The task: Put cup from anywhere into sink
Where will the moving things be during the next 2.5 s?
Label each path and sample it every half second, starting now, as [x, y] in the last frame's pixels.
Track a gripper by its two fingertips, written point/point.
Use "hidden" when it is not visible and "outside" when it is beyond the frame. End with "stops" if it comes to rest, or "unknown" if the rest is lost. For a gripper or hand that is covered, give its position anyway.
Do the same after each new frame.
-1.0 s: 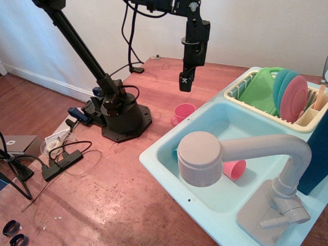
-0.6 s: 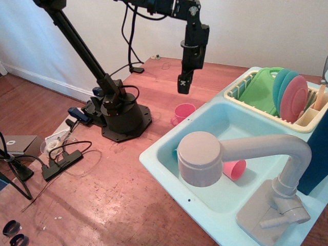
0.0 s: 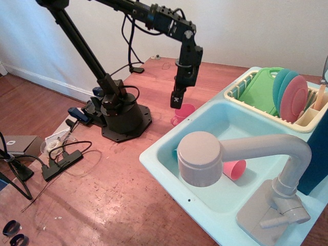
pink cup with handle: [184, 115] [183, 115] [181, 115] [182, 116] [183, 105] [185, 76]
black robot gripper: [175, 108]/[179, 97] [174, 113]/[178, 102] [175, 117]/[179, 106] [178, 114]/[180, 108] [180, 100]/[182, 97] [181, 70]/[182, 67]

